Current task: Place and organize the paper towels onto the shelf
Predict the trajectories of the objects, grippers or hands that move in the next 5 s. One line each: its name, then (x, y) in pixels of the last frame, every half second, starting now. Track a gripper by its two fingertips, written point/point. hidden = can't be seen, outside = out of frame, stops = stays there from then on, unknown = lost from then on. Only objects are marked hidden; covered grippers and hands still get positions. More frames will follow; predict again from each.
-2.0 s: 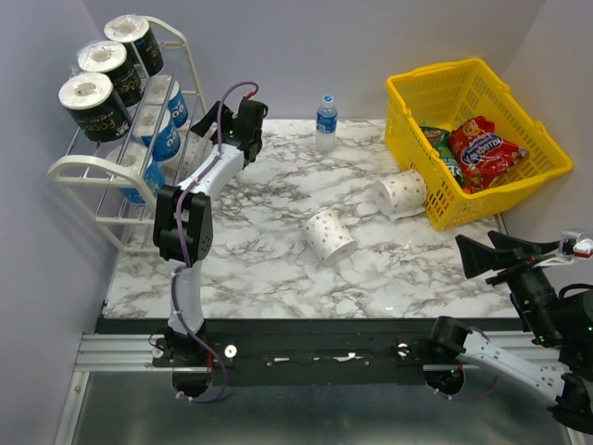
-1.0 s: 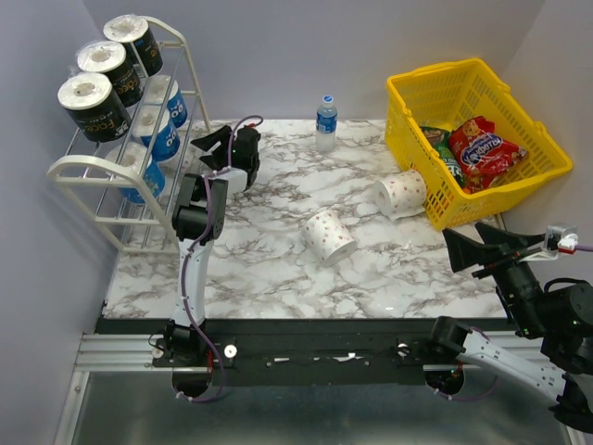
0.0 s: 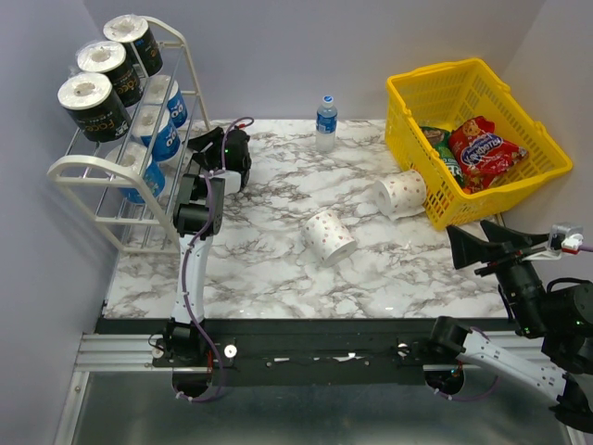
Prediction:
white dotted paper towel roll: (188, 153) (186, 150) (189, 147) (206, 139) (233, 133) (265, 160) (269, 209) (266, 222) (263, 226) (257, 223) (231, 209)
robot's left gripper: (183, 143)/(188, 155) (180, 140)/(183, 148) (194, 137)/(196, 144) (212, 132)/(213, 138) (243, 129)/(247, 134) (253, 148)/(262, 153) (251, 213)/(260, 216) (249, 198)/(273, 209) (255, 213)/(276, 228) (260, 219)/(276, 230) (240, 212)/(249, 218)
robot's right gripper: (451, 224)/(482, 219) (451, 223)/(483, 218) (456, 224)/(486, 219) (460, 225)/(490, 220) (460, 228)/(488, 223) (460, 237)/(486, 229) (472, 244)/(495, 234) (472, 247)/(496, 237) (477, 244)/(500, 236) (474, 244)/(498, 236) (473, 237)/(499, 229)

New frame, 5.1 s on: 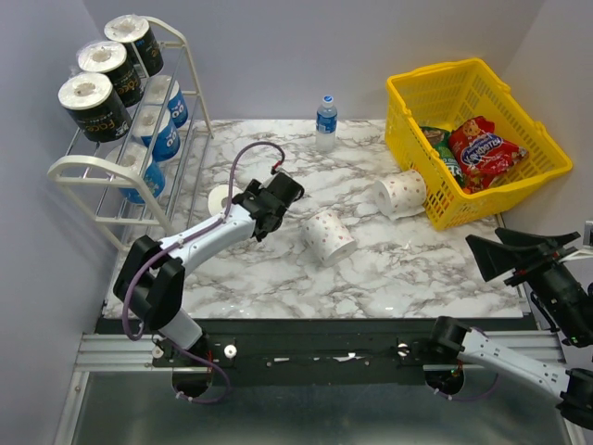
white dotted paper towel roll: (227, 207) (198, 200) (184, 199) (176, 200) (169, 201) (167, 201) (165, 201) (164, 201) (162, 202) stops
robot's left gripper: (235, 207)/(244, 213) (206, 200)/(215, 206) (191, 203)/(200, 208) (180, 205)/(189, 210) (176, 207)/(185, 212) (178, 204)/(187, 210) (178, 200)/(192, 207) (177, 199)/(189, 207) (175, 197)/(186, 204) (174, 196)/(186, 204) (185, 192)/(194, 198)
robot's right gripper: (471, 235)/(497, 227) (471, 223)/(500, 217) (470, 221)/(501, 216) (477, 223)/(506, 218) (483, 224)/(511, 219) (491, 228)/(518, 224) (491, 228)/(517, 224) (488, 229)/(515, 225) (488, 229)/(515, 225) (487, 229)/(515, 224) (482, 230)/(510, 225)

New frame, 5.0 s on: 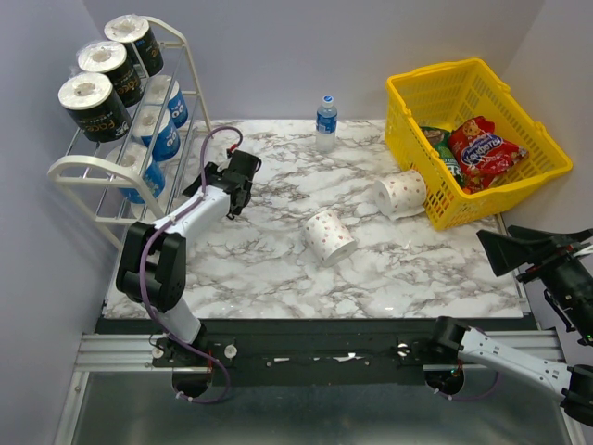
white dotted paper towel roll: (330, 237) (330, 237) (330, 237) (330, 237) (330, 237) (330, 237) (330, 237) (330, 237) (330, 237) (326, 234) (317, 226)
robot's left gripper: (185, 192)/(194, 198) (188, 204)/(193, 207) (178, 212)/(182, 216) (176, 211)/(181, 215) (232, 189)/(254, 206) (317, 207)/(339, 227) (333, 217)/(351, 238) (333, 220)/(351, 241) (337, 229)/(352, 252) (330, 232)/(342, 251) (321, 228)/(329, 239)
robot's right gripper: (482, 230)/(510, 225) (484, 227)/(511, 223) (484, 223)/(512, 218) (484, 223)/(513, 218) (475, 224)/(505, 219) (475, 232)/(504, 226) (496, 236)/(523, 230) (490, 235)/(519, 230) stops

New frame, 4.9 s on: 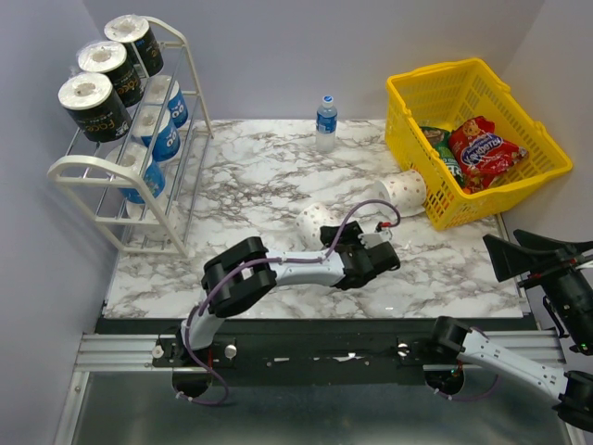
white dotted paper towel roll: (320, 229) (307, 211) (309, 211) (302, 208) (296, 205) (271, 193) (239, 180) (215, 169) (207, 164) (200, 161) (191, 163)
robot's left gripper: (323, 229)/(331, 240) (302, 196)/(314, 203) (308, 205)/(330, 222) (312, 212)/(329, 230) (310, 211)/(320, 222) (257, 181)/(267, 189) (229, 171)/(238, 178) (222, 165)/(233, 172) (211, 157)/(222, 163) (207, 158)/(218, 164) (200, 158)/(211, 165)
robot's right gripper: (488, 234)/(516, 229) (491, 235)/(518, 229) (497, 235)/(523, 230) (500, 236)/(526, 230) (500, 236)/(526, 230) (487, 228)/(517, 224) (483, 215)/(516, 212) (453, 225)/(486, 218) (462, 224)/(495, 215) stops

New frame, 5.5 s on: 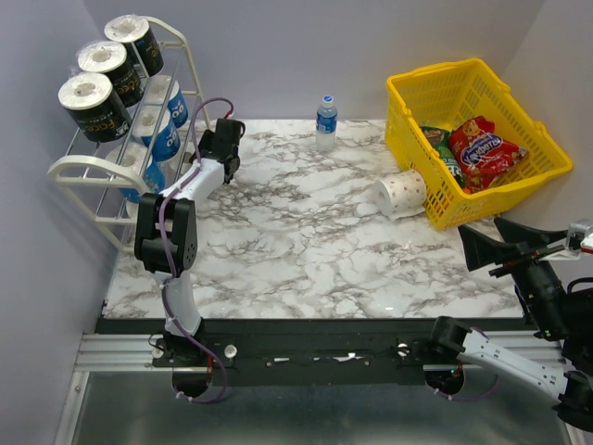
white dotted paper towel roll: (183, 166) (180, 167) (178, 168) (176, 170) stops
robot's left gripper: (192, 159)/(203, 166) (186, 157)/(198, 163) (184, 156)/(198, 164) (179, 154)/(192, 163) (179, 152)/(193, 162) (181, 152)/(190, 159) (180, 154)/(186, 160) (179, 154)/(186, 160) (177, 155)/(183, 161) (176, 159)/(181, 166) (177, 158)/(184, 166)

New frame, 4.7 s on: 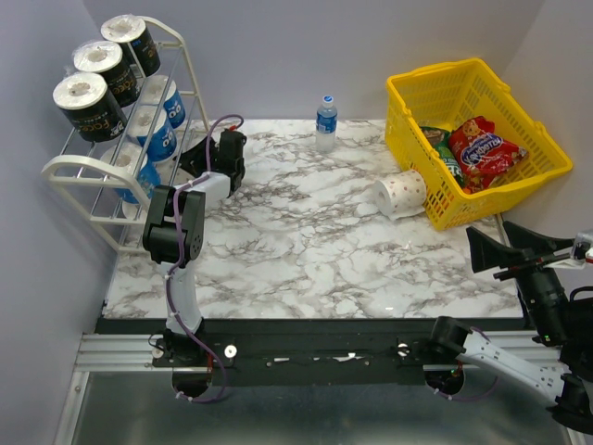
robot's left gripper: (175, 159)/(181, 166) (181, 158)/(188, 166) (193, 153)/(201, 161) (189, 159)/(195, 166) (197, 153)/(198, 155) (204, 152)/(205, 153) (194, 155)/(195, 157) (193, 154)/(196, 158) (190, 153)/(193, 158) (185, 153)/(186, 155) (182, 154)/(183, 156)
robot's right gripper: (472, 226)/(506, 220) (472, 226)/(506, 220) (476, 226)/(509, 221) (475, 229)/(506, 223) (469, 228)/(501, 222) (443, 224)/(477, 217) (434, 222)/(468, 214) (432, 220)/(467, 212) (424, 218)/(459, 210) (414, 217)/(450, 209) (409, 216)/(445, 207)

